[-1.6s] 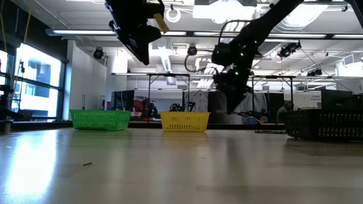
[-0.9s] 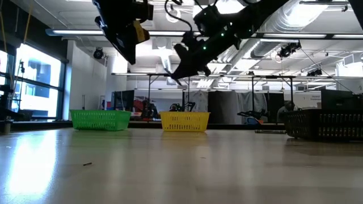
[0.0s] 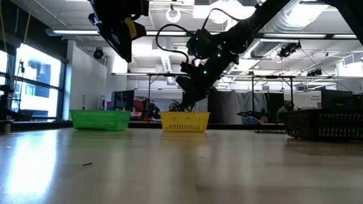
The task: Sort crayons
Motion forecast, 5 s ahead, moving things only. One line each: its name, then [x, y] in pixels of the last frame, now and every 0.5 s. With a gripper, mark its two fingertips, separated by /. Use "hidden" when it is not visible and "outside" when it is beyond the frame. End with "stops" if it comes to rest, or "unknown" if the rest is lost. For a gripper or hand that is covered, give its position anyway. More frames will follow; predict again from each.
robot's left gripper: [125, 57]/[129, 61] [126, 57]/[130, 61] [126, 57]/[130, 61] [127, 56]/[131, 60] [127, 56]/[131, 59] [135, 53]/[140, 56] [149, 53]/[154, 55] stops
robot's right gripper: [183, 106]/[183, 106] [187, 111]/[188, 111] [188, 110]/[191, 110] [234, 72]/[235, 75] [332, 37]/[331, 41] outside outside outside outside outside outside

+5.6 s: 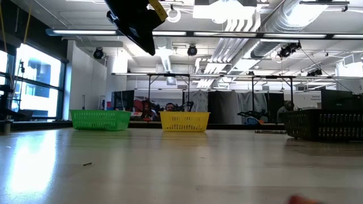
reddish crayon: [312, 202] [324, 45] hidden hidden hidden hidden hidden hidden hidden [137, 15] [129, 32]
robot's left gripper: [149, 51]/[153, 53] [167, 41]/[171, 43] outside outside outside outside outside outside outside [145, 21]/[146, 21] [118, 52]/[119, 52]
robot's right gripper: outside [318, 44]/[318, 44] outside outside outside outside outside outside outside outside [294, 1]/[292, 11]

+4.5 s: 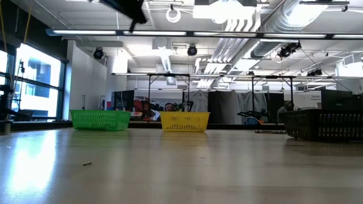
reddish crayon: [137, 15] [129, 32] [122, 50] [117, 66] [115, 81] [114, 91] [115, 91] hidden hidden hidden hidden
robot's left gripper: [145, 21]/[146, 21] [118, 52]/[119, 52] [119, 61]/[119, 61] [115, 68]/[116, 68] [110, 91]/[110, 91] [112, 97]/[112, 97] [112, 97]/[113, 97] [112, 96]/[114, 97] [116, 96]/[119, 95] [159, 78]/[160, 75] [190, 34]/[188, 28]
robot's right gripper: outside [294, 1]/[292, 11] [292, 33]/[292, 34] [280, 36]/[285, 35] [283, 50]/[288, 47] [284, 54]/[289, 51] [283, 53]/[288, 51] [283, 54]/[288, 51] [294, 63]/[299, 59] [298, 73]/[301, 68] [287, 75]/[290, 72]

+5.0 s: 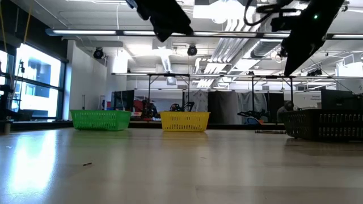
paper-wrapped crayon: [271, 131] [271, 131] [271, 131] [271, 131] [271, 131] [271, 131] [271, 131] [270, 132] [269, 127] [267, 104] [264, 80]
robot's left gripper: [190, 34]/[188, 28] [197, 21]/[196, 15] [199, 16]/[198, 10] [199, 17]/[199, 12] [199, 19]/[199, 14] [199, 20]/[199, 14] [199, 20]/[198, 15] [198, 21]/[197, 16] [197, 23]/[196, 17] [193, 27]/[193, 22] [187, 40]/[188, 38]
robot's right gripper: [287, 75]/[290, 72] [272, 91]/[276, 89] [272, 108]/[275, 107] [271, 113]/[275, 112] [269, 117]/[274, 117] [269, 128]/[273, 127] [271, 134]/[275, 132] [271, 134]/[273, 134] [272, 134]/[272, 134] [263, 122]/[263, 122] [264, 86]/[264, 86]

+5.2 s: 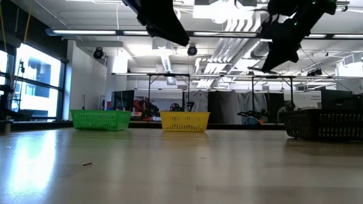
paper-wrapped crayon: [263, 71] [235, 61] [211, 78] [189, 93] [184, 100] [188, 106] [189, 110] hidden hidden hidden hidden
robot's left gripper: [186, 44]/[187, 42] [187, 47]/[189, 45] [187, 47]/[188, 45] [187, 47]/[188, 45] [187, 47]/[188, 46] [188, 47]/[189, 45] [188, 47]/[189, 45] [188, 47]/[189, 45] [183, 51]/[184, 49] [183, 52]/[184, 49] [184, 47]/[186, 45]
robot's right gripper: [263, 72]/[263, 72] [236, 60]/[236, 60] [211, 79]/[211, 79] [188, 95]/[188, 96] [185, 101]/[185, 101] [187, 106]/[188, 106] [190, 110]/[191, 110] [188, 108]/[190, 109] [234, 88]/[234, 91] [292, 46]/[291, 53] outside

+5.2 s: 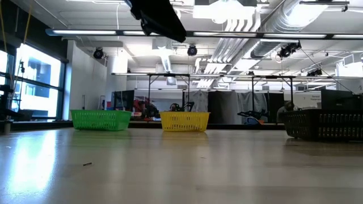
dark crayon: hidden hidden hidden hidden hidden hidden hidden hidden hidden [242, 61] [195, 55]
robot's left gripper: [184, 41]/[184, 38] [179, 24]/[178, 19] [178, 22]/[178, 17] [178, 22]/[178, 17] [178, 22]/[178, 17] [178, 23]/[177, 17] [178, 23]/[177, 17] [177, 24]/[176, 19] [168, 34]/[166, 29] [157, 45]/[157, 42] [151, 51]/[151, 49]
robot's right gripper: outside outside outside outside outside outside outside outside [362, 104]/[362, 104] [234, 47]/[234, 47] [190, 49]/[190, 49]

